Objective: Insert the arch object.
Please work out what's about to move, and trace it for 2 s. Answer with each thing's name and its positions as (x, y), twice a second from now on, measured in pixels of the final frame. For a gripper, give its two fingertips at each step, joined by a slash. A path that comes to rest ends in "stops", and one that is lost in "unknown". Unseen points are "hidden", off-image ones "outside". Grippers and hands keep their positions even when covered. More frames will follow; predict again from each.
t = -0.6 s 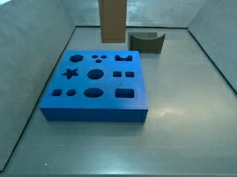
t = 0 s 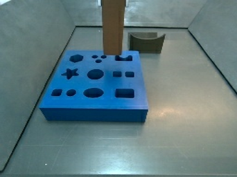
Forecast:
brown arch block: (113, 19) (119, 24) (125, 29) (127, 36) (126, 43)
robot gripper: (100, 6)/(126, 6) (108, 14)/(130, 15) (115, 17)/(137, 18) (117, 24)/(139, 25) (115, 32)/(138, 34)

